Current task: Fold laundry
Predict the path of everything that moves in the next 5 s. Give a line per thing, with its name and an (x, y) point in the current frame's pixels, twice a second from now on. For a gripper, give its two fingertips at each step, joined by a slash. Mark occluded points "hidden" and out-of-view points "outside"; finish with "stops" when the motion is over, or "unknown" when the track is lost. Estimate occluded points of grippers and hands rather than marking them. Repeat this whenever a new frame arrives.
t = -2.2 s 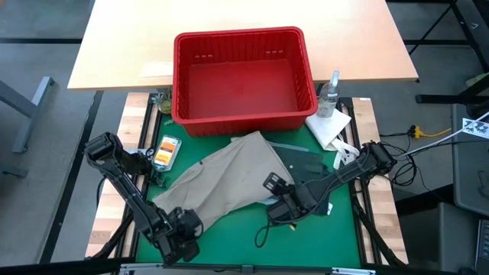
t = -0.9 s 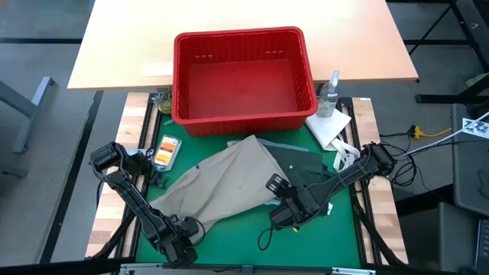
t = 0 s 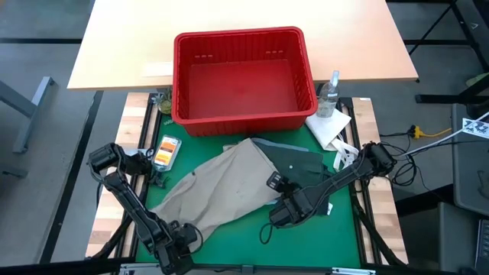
beige shorts: (214, 190) (213, 191) (212, 192) (209, 196) (206, 199) stops
left gripper: (185, 249)/(182, 251) (182, 251)/(179, 254) (180, 253)/(177, 255) (183, 254)/(180, 256) (186, 251)/(184, 256) (185, 254)/(183, 261) (185, 259)/(183, 266) (195, 246)/(193, 255) (200, 233)/(198, 242) (204, 219)/(204, 228) (216, 214)/(215, 224)
right gripper: (277, 196)/(279, 199) (275, 197)/(277, 200) (271, 199)/(272, 202) (254, 208)/(256, 211) (224, 214)/(226, 218) (201, 223)/(204, 226) (191, 233)/(193, 236) (192, 235)/(196, 238) (204, 236)/(207, 242) (215, 238)/(218, 245) (231, 234)/(235, 241)

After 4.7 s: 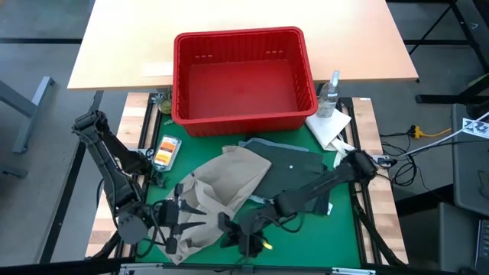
left gripper: (206, 214)/(206, 223) (222, 214)/(220, 224) (234, 211)/(230, 223) (236, 208)/(232, 222) (232, 209)/(230, 215) (213, 211)/(212, 214) (178, 213)/(176, 216) (165, 217)/(163, 219) (153, 220)/(150, 223) (144, 224)/(141, 226) (140, 224)/(137, 226)
right gripper: (219, 238)/(222, 247) (239, 232)/(243, 238) (247, 229)/(252, 235) (248, 229)/(252, 235) (248, 229)/(252, 235) (248, 229)/(252, 235) (233, 211)/(240, 216) (236, 206)/(242, 213) (238, 201)/(245, 209) stops

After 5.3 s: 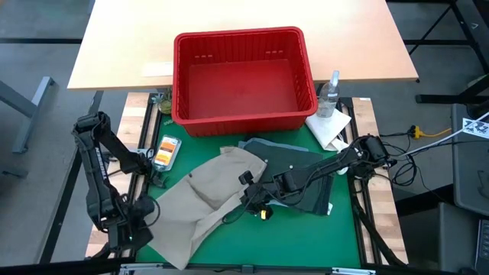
left gripper: (138, 221)/(134, 225) (151, 215)/(145, 224) (178, 209)/(170, 220) (194, 209)/(186, 218) (193, 208)/(188, 216) (192, 203)/(187, 212) (188, 205)/(182, 213) (175, 219)/(169, 227) (165, 226)/(159, 233) (167, 226)/(161, 234) (184, 216)/(178, 224)
right gripper: (240, 199)/(246, 208) (235, 207)/(241, 214) (221, 213)/(227, 218) (222, 214)/(228, 220) (231, 217)/(235, 222) (233, 218)/(237, 224) (228, 220)/(231, 225) (222, 219)/(225, 224) (223, 218)/(227, 224) (230, 213)/(234, 219) (236, 201)/(241, 209)

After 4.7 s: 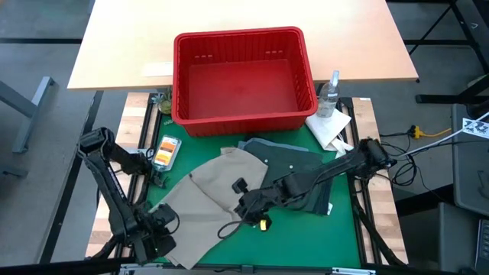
left gripper: (170, 228)/(164, 235) (194, 209)/(188, 217) (214, 185)/(209, 194) (208, 169)/(205, 180) (199, 167)/(197, 177) (194, 167)/(193, 175) (195, 168)/(194, 174) (209, 163)/(208, 171) (228, 158)/(227, 168) (230, 154)/(228, 164) (232, 158)/(231, 163)
right gripper: (234, 209)/(238, 215) (237, 196)/(242, 205) (244, 180)/(249, 191) (252, 165)/(256, 176) (252, 164)/(256, 173) (253, 164)/(256, 171) (250, 168)/(252, 171) (249, 180)/(250, 183) (249, 186)/(251, 189) stops

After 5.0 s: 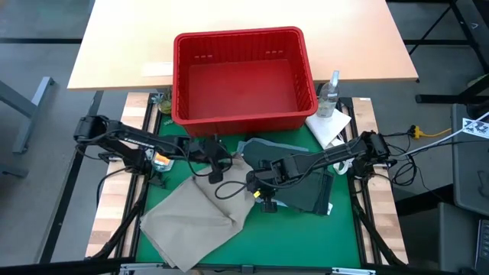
beige shorts: (199, 212) (196, 215) (193, 218) (189, 223) (186, 226) stops
left gripper: (232, 158)/(231, 163) (220, 164)/(219, 168) (208, 170)/(207, 173) (190, 184)/(188, 186) (176, 202)/(174, 204) (164, 217)/(161, 218) (160, 218)/(155, 221) (158, 219)/(149, 223) (156, 220)/(145, 225) (156, 226)/(145, 232) (162, 234)/(154, 240)
right gripper: (249, 186)/(251, 189) (242, 196)/(243, 199) (234, 206)/(236, 208) (218, 222)/(219, 225) (206, 231)/(208, 233) (197, 237)/(200, 241) (196, 237)/(200, 244) (196, 237)/(202, 247) (198, 239)/(206, 251) (201, 235)/(209, 246) (204, 220)/(210, 231)

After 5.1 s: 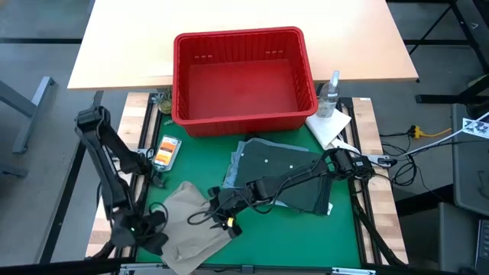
beige shorts: (187, 228) (192, 225) (204, 214) (204, 213) (204, 213) (204, 213) (204, 213) (204, 213) (202, 217) (200, 222) (197, 226)
left gripper: (164, 236)/(156, 242) (171, 230)/(167, 233) (181, 217)/(177, 221) (176, 217)/(171, 223) (182, 225)/(176, 230) (184, 226)/(180, 230) (183, 227)/(180, 230) (187, 228)/(184, 231) (183, 235)/(180, 238) (178, 244)/(175, 247) (172, 248)/(169, 251)
right gripper: (204, 216)/(210, 228) (214, 204)/(218, 213) (223, 206)/(226, 215) (228, 203)/(231, 211) (230, 210)/(233, 216) (230, 211)/(232, 216) (230, 212)/(232, 215) (230, 212)/(232, 215) (227, 213)/(230, 216) (224, 214)/(226, 217) (214, 203)/(217, 209)

